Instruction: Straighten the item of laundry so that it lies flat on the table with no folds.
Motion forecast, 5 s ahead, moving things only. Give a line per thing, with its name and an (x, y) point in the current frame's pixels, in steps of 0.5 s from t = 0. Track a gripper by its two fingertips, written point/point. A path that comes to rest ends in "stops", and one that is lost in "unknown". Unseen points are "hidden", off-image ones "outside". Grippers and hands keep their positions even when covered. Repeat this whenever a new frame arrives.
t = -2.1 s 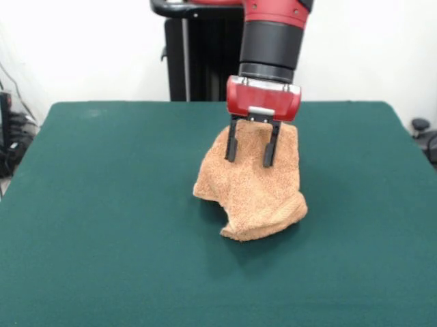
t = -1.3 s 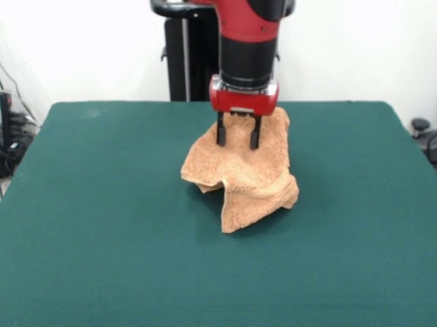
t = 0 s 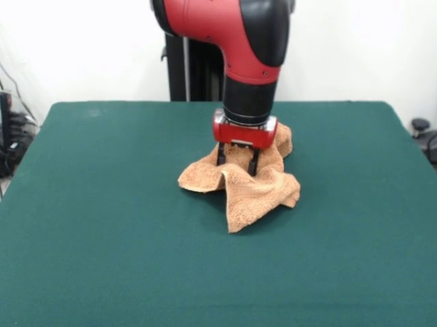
orange towel: (245, 175) (246, 175) (247, 176) (252, 177) (260, 177) (265, 178) (272, 178) (286, 176) (290, 175) (294, 175) (306, 180)
gripper: (250, 177)/(227, 173) (250, 180)/(228, 175) (250, 181)/(228, 175) (256, 181)/(234, 174) (265, 182)/(243, 175) (266, 184)/(244, 176) (276, 184)/(254, 177) (294, 173)/(272, 166) (307, 165)/(284, 159) (317, 167)/(293, 162) (328, 172)/(305, 166)

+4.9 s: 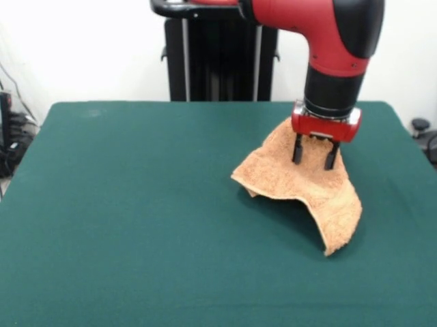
orange towel: (305, 179) (309, 184) (309, 185) (308, 187) (307, 189) stops
gripper: (327, 170)/(303, 165) (328, 187)/(305, 181) (329, 189)/(305, 183) (328, 190)/(304, 184) (327, 190)/(303, 187) (327, 190)/(302, 188) (326, 190)/(302, 189) (326, 190)/(301, 190) (325, 189)/(300, 191) stops

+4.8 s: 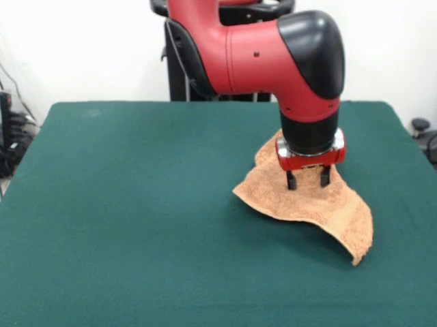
orange towel: (307, 192) (307, 192) (306, 192) (301, 192) (264, 195) (214, 196) (197, 196) stops
gripper: (324, 188)/(300, 191) (323, 187)/(299, 191) (322, 185)/(298, 190) (320, 184)/(296, 190) (289, 186)/(266, 191) (221, 188)/(198, 191) (211, 190)/(187, 193) (212, 192)/(188, 194) stops

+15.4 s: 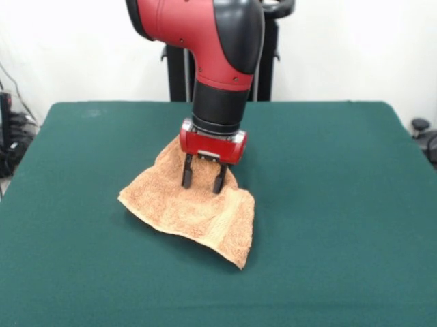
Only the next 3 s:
orange towel: (199, 196) (198, 195) (197, 194) (193, 193) (190, 193) stops
gripper: (215, 195)/(192, 189) (215, 195)/(193, 188) (215, 196)/(195, 187) (209, 200)/(195, 189) (200, 200)/(192, 189) (187, 194)/(189, 188) (177, 190)/(187, 187)

